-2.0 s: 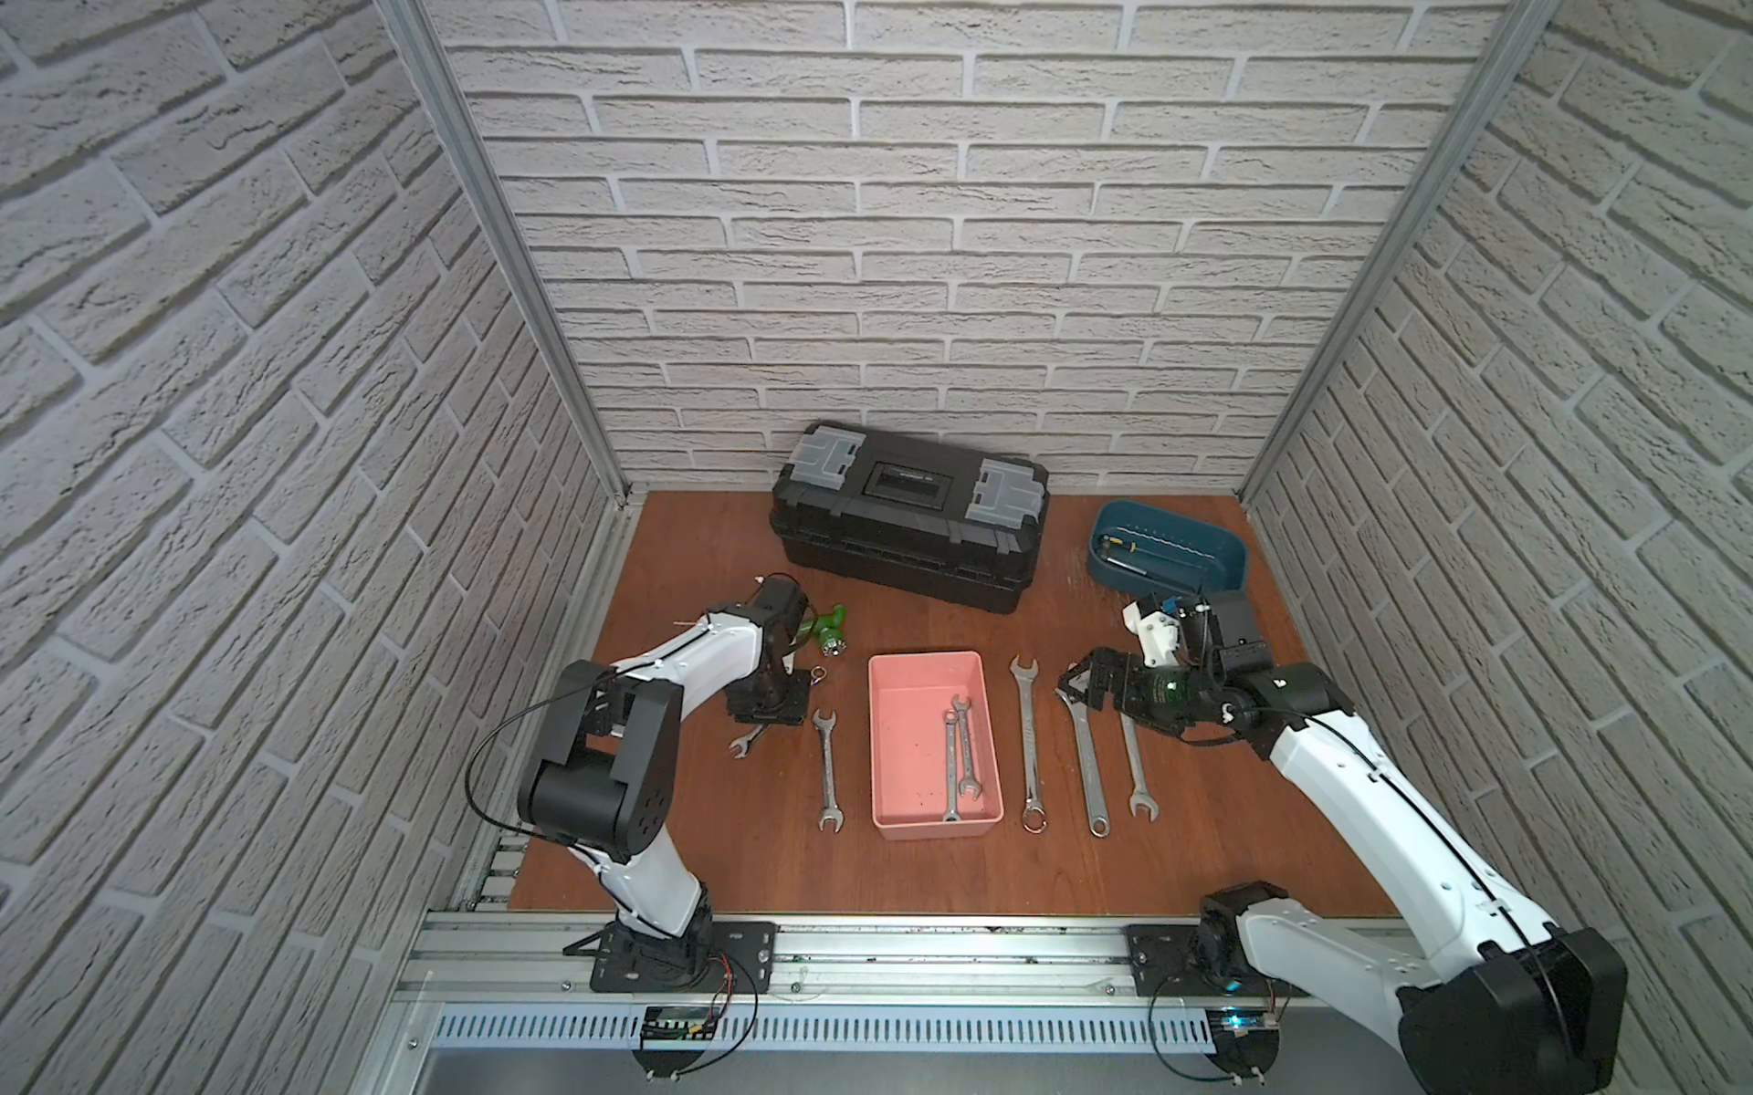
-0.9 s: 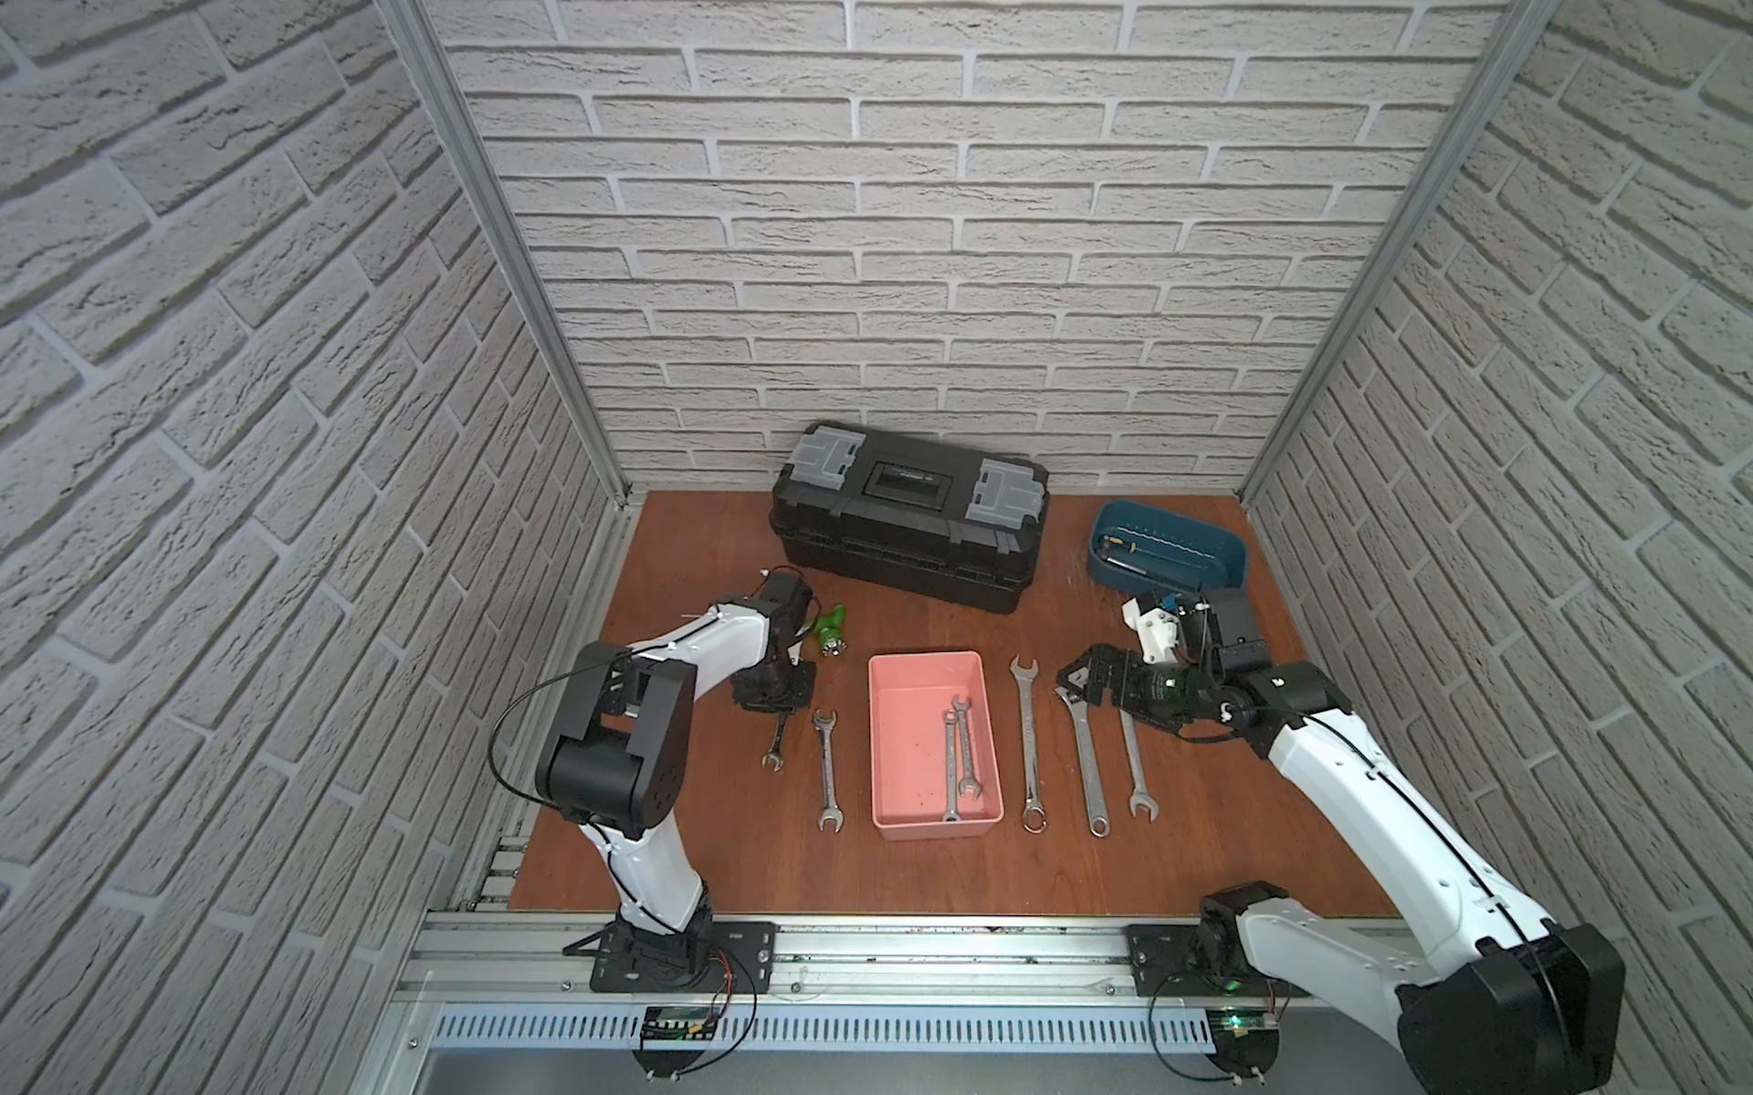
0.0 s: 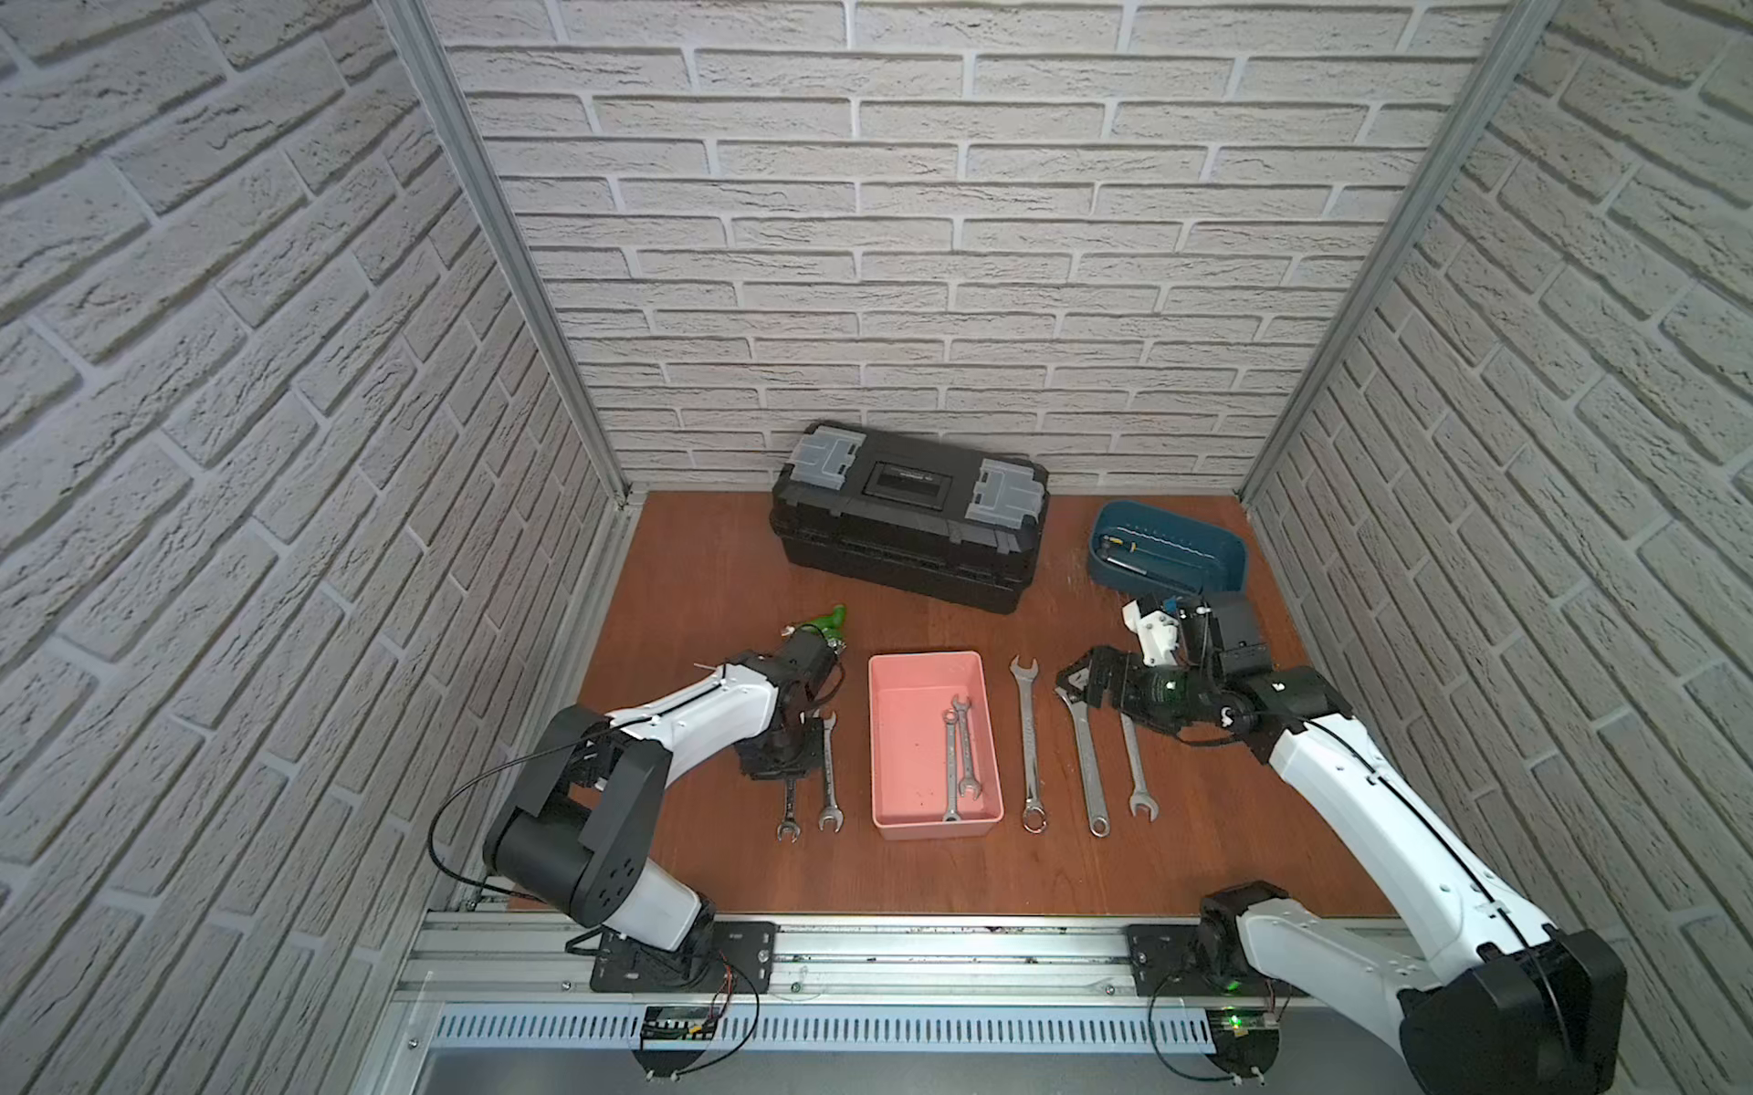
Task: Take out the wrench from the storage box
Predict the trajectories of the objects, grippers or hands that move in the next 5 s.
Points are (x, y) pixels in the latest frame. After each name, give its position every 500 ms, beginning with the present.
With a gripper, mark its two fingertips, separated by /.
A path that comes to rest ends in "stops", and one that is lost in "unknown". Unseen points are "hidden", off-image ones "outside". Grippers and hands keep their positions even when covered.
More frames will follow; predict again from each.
slim silver combination wrench: (950, 766) (950, 766) (950, 766) (950, 766) (946, 766) (930, 764) (917, 764) (915, 764) (913, 758) (892, 729) (800, 741)
left gripper: (786, 772)/(797, 772) (800, 758)/(822, 759) (900, 734)/(922, 737) (940, 771)/(961, 774) (938, 777)/(953, 780) (925, 773)/(936, 776) (912, 763)/(923, 765) (911, 759)/(924, 762) (910, 755)/(921, 758) (887, 723)/(898, 726) (795, 732)/(806, 734)

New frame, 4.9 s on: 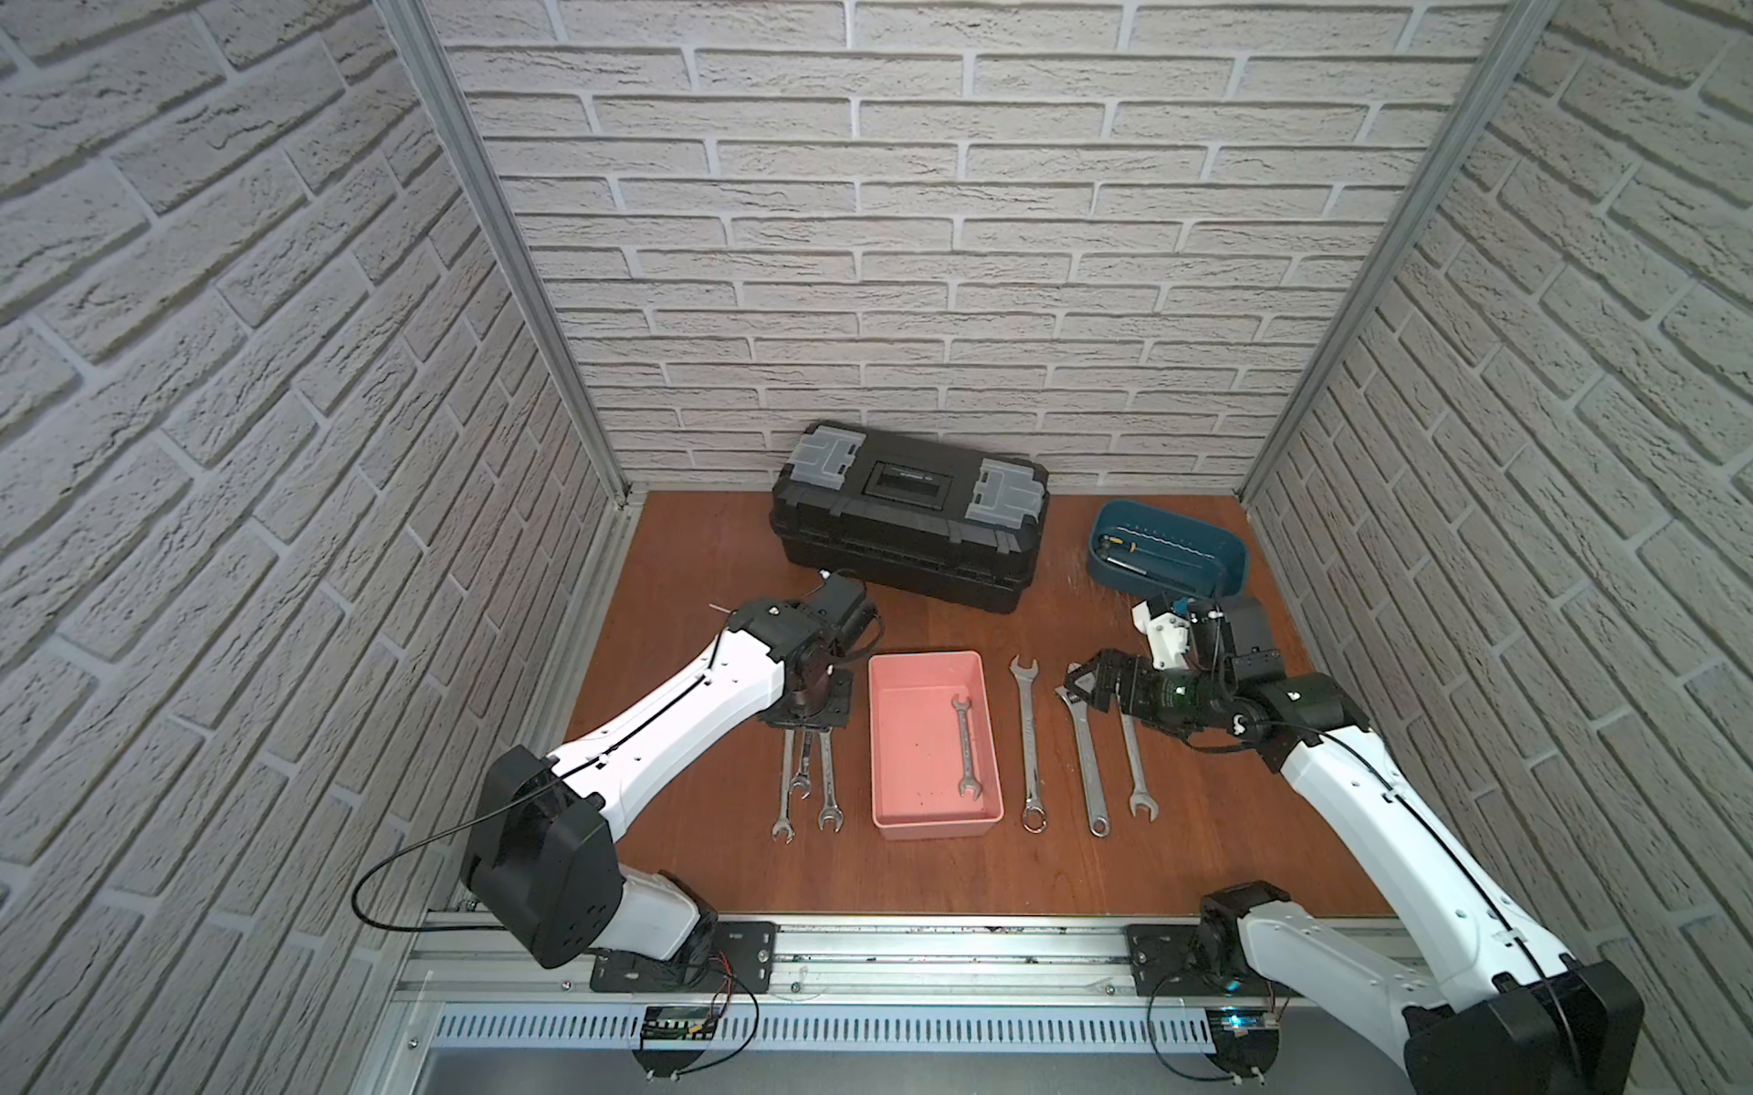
slim silver combination wrench: (808, 736) (769, 760) (753, 769) (753, 769) (753, 769) hidden hidden hidden hidden hidden hidden
short silver open-end wrench: (967, 747) (967, 747) (967, 747) (967, 747) (967, 747) (967, 747) (967, 747) (967, 747) (961, 747) (937, 750) (931, 750)
left gripper: (803, 728)/(814, 731) (763, 748)/(774, 749) (746, 756)/(763, 756) (800, 721)/(821, 723) (917, 733)/(939, 736) (935, 751)/(957, 754) (949, 758)/(969, 759) (957, 760)/(974, 760) (956, 758)/(970, 758) (937, 764)/(948, 761) (934, 766)/(945, 764)

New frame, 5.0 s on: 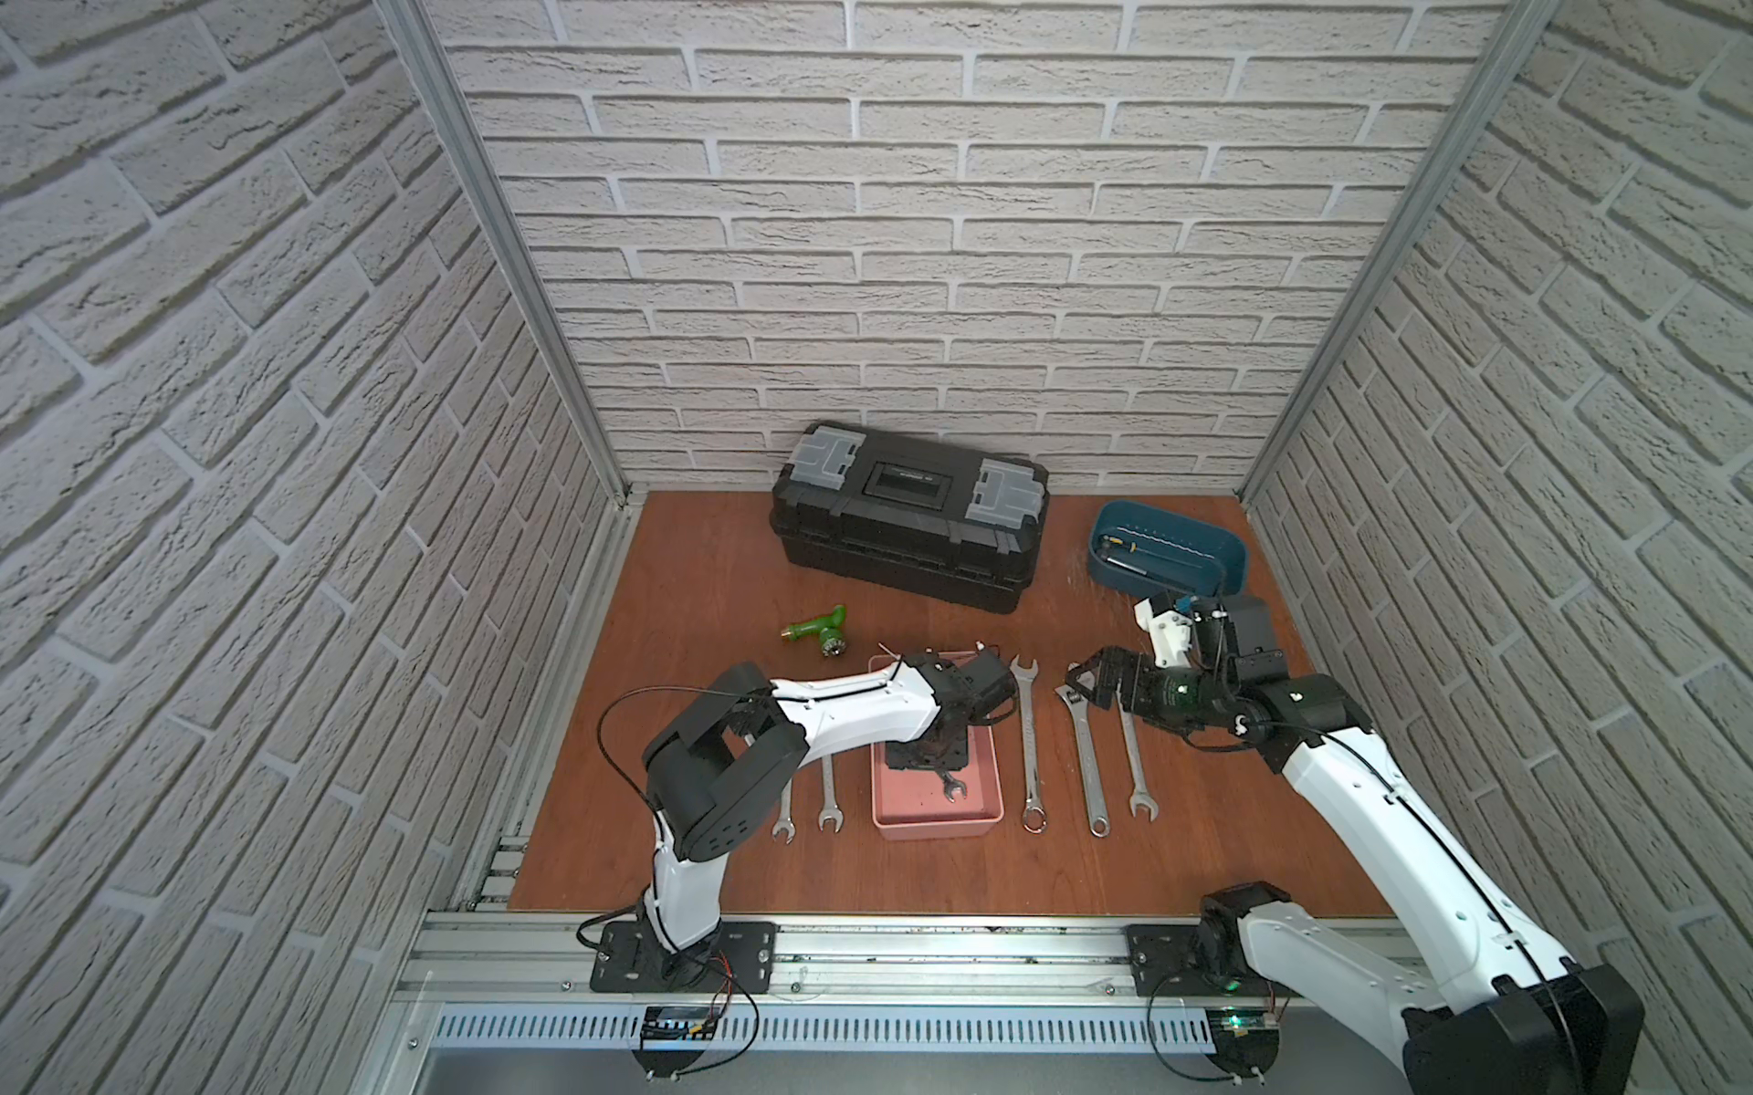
short silver open-end wrench: (931, 750) (931, 750) (929, 753) (924, 753) (926, 753) (931, 753) (923, 745) (901, 713) (801, 733) (734, 753) (726, 763)
left gripper: (934, 766)/(945, 764) (931, 764)/(942, 761) (926, 761)/(937, 758) (918, 755)/(929, 756) (921, 753)/(932, 756) (925, 753)/(936, 756) (918, 745)/(929, 747) (896, 716)/(907, 718) (796, 731)/(807, 733) (728, 745)/(739, 748) (720, 754)/(734, 755)

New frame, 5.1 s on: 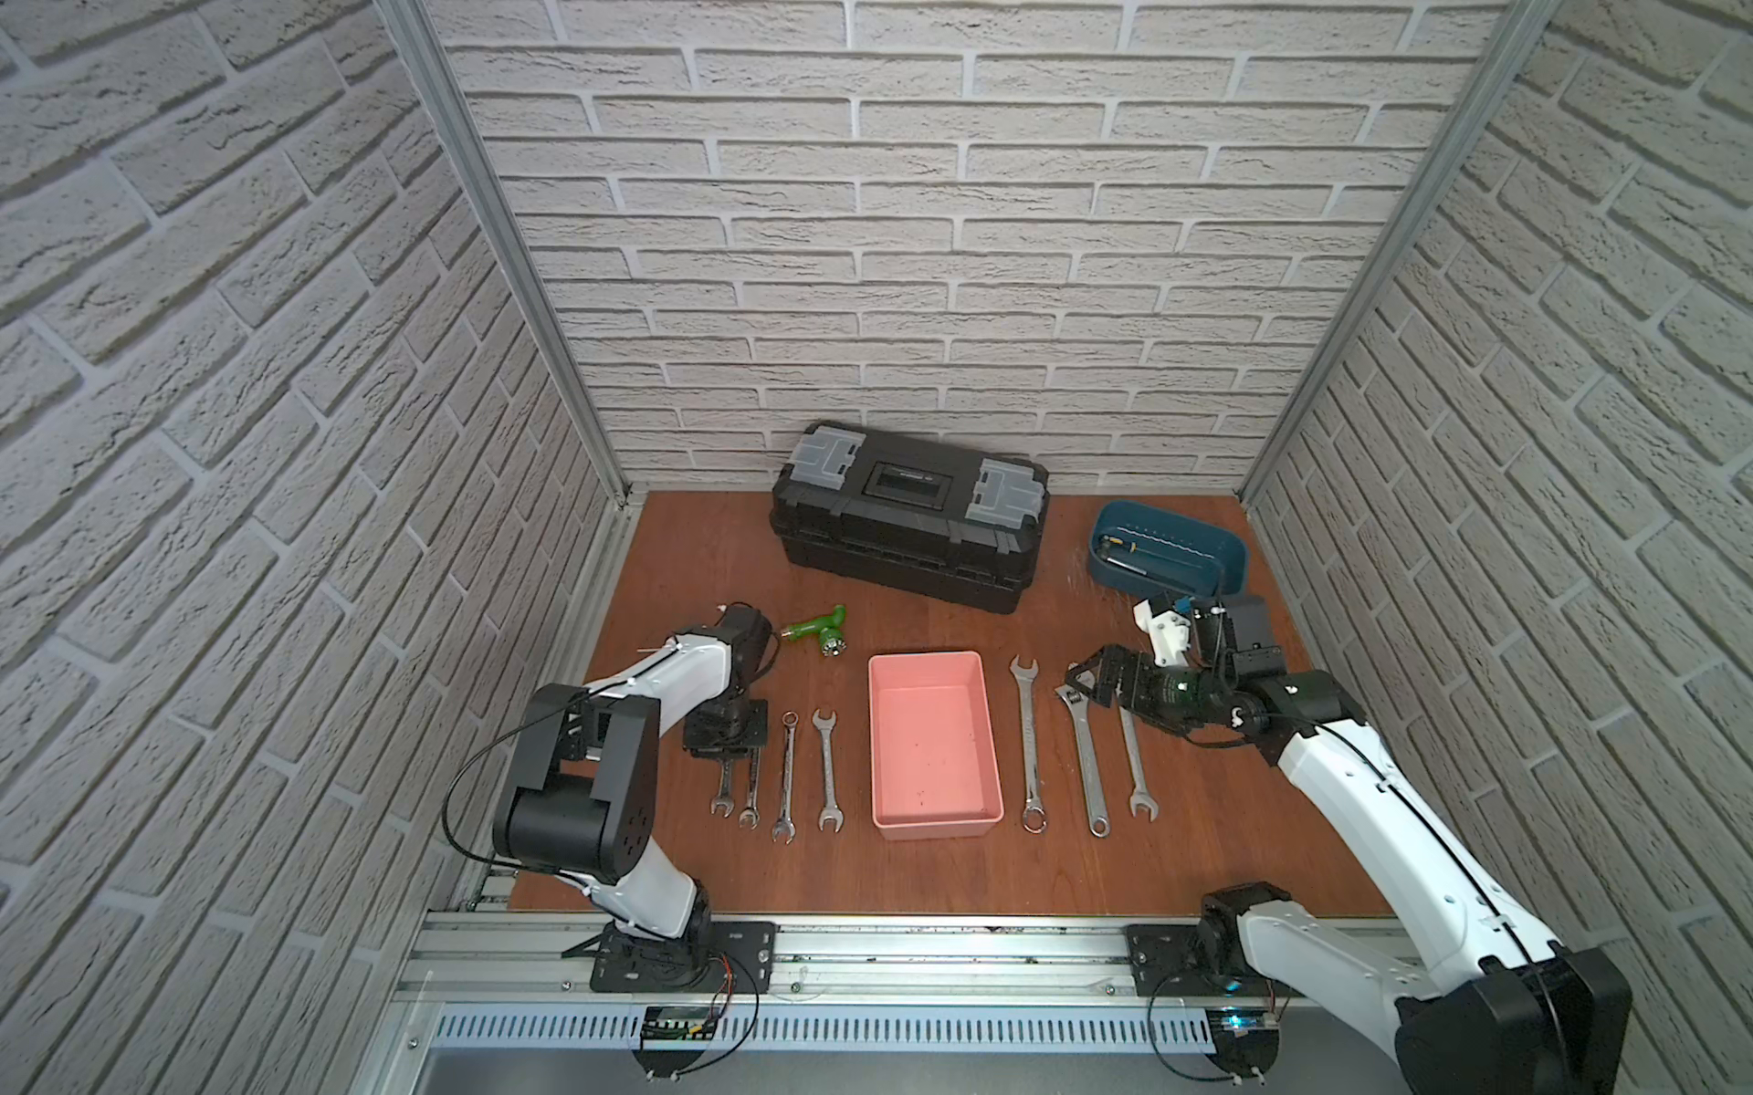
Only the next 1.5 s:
left gripper: (720, 756)/(734, 756) (715, 731)/(737, 731) (715, 678)/(731, 689) (720, 649)/(726, 676)
right gripper: (1068, 671)/(1082, 693) (1077, 662)/(1090, 684) (1129, 648)/(1136, 672) (1142, 660)/(1139, 687)

